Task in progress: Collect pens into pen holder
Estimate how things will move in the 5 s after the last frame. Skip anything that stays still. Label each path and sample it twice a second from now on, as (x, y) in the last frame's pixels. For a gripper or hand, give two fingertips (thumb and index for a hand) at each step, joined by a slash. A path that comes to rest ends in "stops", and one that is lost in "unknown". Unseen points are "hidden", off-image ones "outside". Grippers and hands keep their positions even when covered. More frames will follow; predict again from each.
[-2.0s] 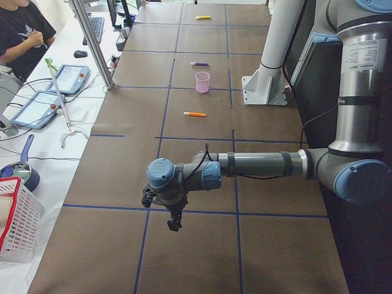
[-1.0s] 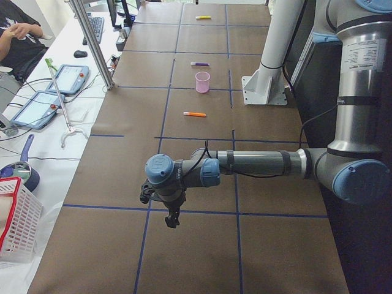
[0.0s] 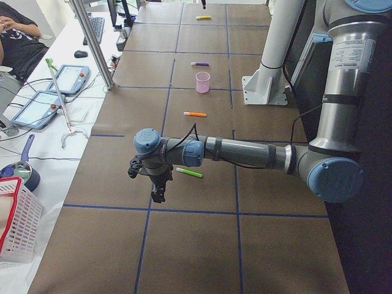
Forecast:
hand on the left: (6, 20)/(13, 23) (10, 19)/(18, 23) (13, 18)/(22, 23) (9, 15)/(19, 20) (10, 16)/(20, 21) (12, 17)/(21, 21) (11, 18)/(19, 23) (8, 20)/(14, 25) (5, 22)/(10, 27) (7, 32)/(13, 36) (8, 37)/(15, 41)
hand on the right: (6, 21)/(1, 26) (7, 21)/(2, 26) (9, 21)/(3, 26) (6, 22)/(1, 26) (7, 22)/(1, 26) (7, 22)/(2, 26) (8, 20)/(3, 24) (8, 17)/(4, 20) (9, 13)/(5, 16) outside outside
robot's left gripper: (164, 200)/(171, 181) (166, 187)/(173, 170) (175, 170)/(182, 156) (177, 174)/(185, 160) (178, 177)/(185, 163) stops
robot's right gripper: (204, 11)/(203, 6) (205, 13)/(203, 8) (204, 13)/(203, 8) (204, 13)/(203, 8) (204, 13)/(203, 8) (205, 13)/(203, 8) (205, 15)/(204, 10) (204, 19)/(202, 14) (202, 20)/(200, 15) stops

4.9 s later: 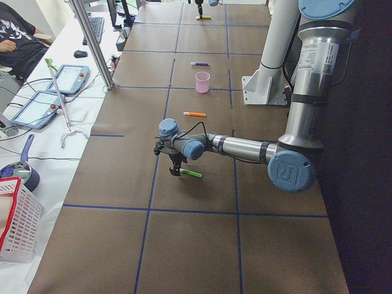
green pen: (189, 173) (189, 172) (190, 172) (185, 154) (178, 127) (170, 100) (174, 78) (189, 67) (197, 70) (202, 73) (205, 78)
hand on the left: (10, 42)/(17, 45) (7, 28)/(14, 32) (8, 22)/(15, 26) (8, 18)/(15, 22) (8, 15)/(15, 19) (8, 12)/(14, 15) (7, 9)/(14, 12) (7, 8)/(15, 12) (8, 9)/(16, 13) stops
robot's left gripper: (179, 176)/(186, 163) (180, 174)/(185, 165) (182, 170)/(183, 168) (180, 166)/(182, 164) (170, 146)/(172, 144) (157, 100)/(159, 98) (165, 72)/(167, 70) (180, 62)/(182, 60) (187, 62)/(189, 60) (195, 69)/(196, 67) (198, 73)/(199, 71)

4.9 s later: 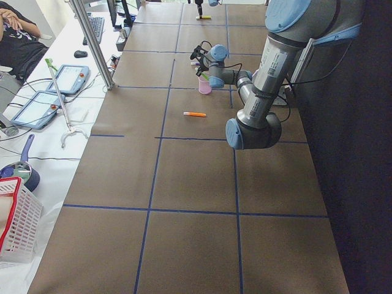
yellow pen: (203, 17) (203, 17) (203, 17) (203, 17) (203, 17) (203, 17) (203, 17) (196, 15) (189, 15) (187, 22) (186, 30)
hand on the left: (9, 10)/(17, 16) (9, 10)/(16, 16) (8, 10)/(15, 14) (7, 7)/(13, 11) (5, 4)/(11, 8) (8, 3)/(13, 4) (11, 3)/(15, 0) (14, 3)/(18, 0) (16, 3)/(19, 0) (12, 2)/(16, 0) (9, 1)/(13, 0)
hand on the right: (10, 17)/(6, 21) (10, 16)/(6, 21) (10, 15)/(6, 19) (9, 12)/(5, 13) (9, 8)/(4, 8) (12, 6)/(8, 5) (16, 4)/(14, 1) (19, 4)/(17, 0) (21, 3)/(19, 0) (17, 3)/(15, 0) (14, 4)/(12, 0)
robot's left gripper: (198, 72)/(199, 70) (196, 74)/(200, 69) (193, 73)/(200, 62) (183, 78)/(190, 67) (180, 85)/(186, 73) (180, 89)/(186, 77) (179, 90)/(184, 78) (180, 99)/(185, 88) (187, 107)/(192, 96) (188, 112)/(193, 102) (186, 117)/(191, 107)
robot's right gripper: (201, 21)/(200, 16) (201, 21)/(200, 16) (201, 21)/(200, 16) (201, 21)/(200, 16) (201, 21)/(200, 16) (201, 21)/(201, 18) (201, 21)/(201, 20) (196, 20)/(195, 19) (186, 17)/(186, 16) (182, 22)/(181, 21) (183, 33)/(182, 32)

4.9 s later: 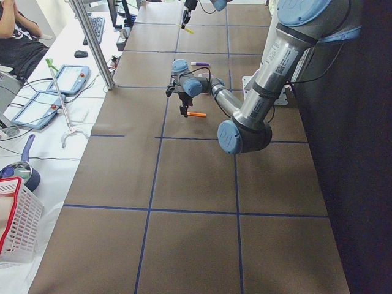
yellow pen: (185, 29) (193, 39) (200, 49) (205, 57) (200, 62) (196, 68) (202, 72) (205, 75) (206, 79) stops
hand on the right: (13, 4)/(11, 0) (17, 4)/(14, 0) (20, 4)/(17, 0) stops
robot's right gripper: (182, 30)/(182, 30) (189, 42)/(189, 41) (199, 50)/(198, 50) (204, 58)/(203, 57) (198, 64)/(197, 63) (193, 68)/(192, 67) (200, 73)/(199, 72) (204, 76)/(203, 75) (204, 77)/(201, 71) (195, 71)/(192, 64) (186, 63)/(184, 56)

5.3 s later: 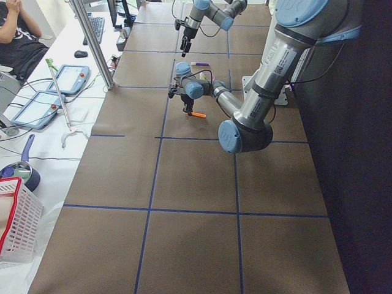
orange pen: (195, 114) (189, 106) (183, 94) (181, 77) (185, 71) (189, 66) (193, 66) (197, 71) (202, 76) (204, 79) (205, 82)
robot's left gripper: (190, 116)/(191, 113) (187, 112)/(187, 110) (176, 95)/(177, 93) (172, 71)/(173, 68) (174, 56)/(175, 54) (182, 56)/(183, 54) (187, 68)/(188, 66) (190, 71)/(191, 69) (196, 75)/(197, 73) (198, 76)/(199, 74) (197, 78)/(202, 66)
robot's right gripper: (183, 59)/(181, 52) (182, 50)/(181, 44) (185, 52)/(184, 45) (189, 57)/(188, 49) (194, 61)/(194, 54) (196, 64)/(196, 56) (197, 67)/(198, 59) stops

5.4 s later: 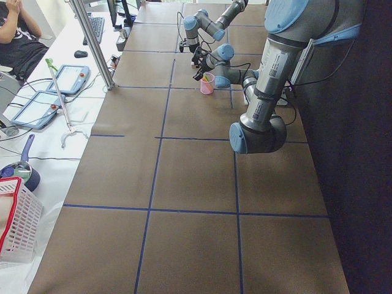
purple pen: (200, 64) hidden hidden hidden hidden (189, 55) (187, 54) (186, 54) (191, 58) (197, 63) (200, 66)
robot's left gripper: (194, 78)/(199, 66) (191, 82)/(196, 70) (189, 82)/(194, 70) (186, 83)/(191, 71) (179, 93)/(184, 81) (169, 119)/(176, 106) (154, 156)/(164, 143) (147, 204)/(159, 187) (157, 224)/(169, 204) stops
robot's right gripper: (198, 69)/(198, 61) (197, 69)/(198, 62) (198, 69)/(198, 64) (197, 67)/(197, 65) (194, 65)/(194, 63) (189, 60)/(189, 58) (184, 53)/(184, 52) (182, 55)/(182, 54) (185, 56)/(185, 55) (194, 63)/(193, 61) (198, 68)/(198, 66)

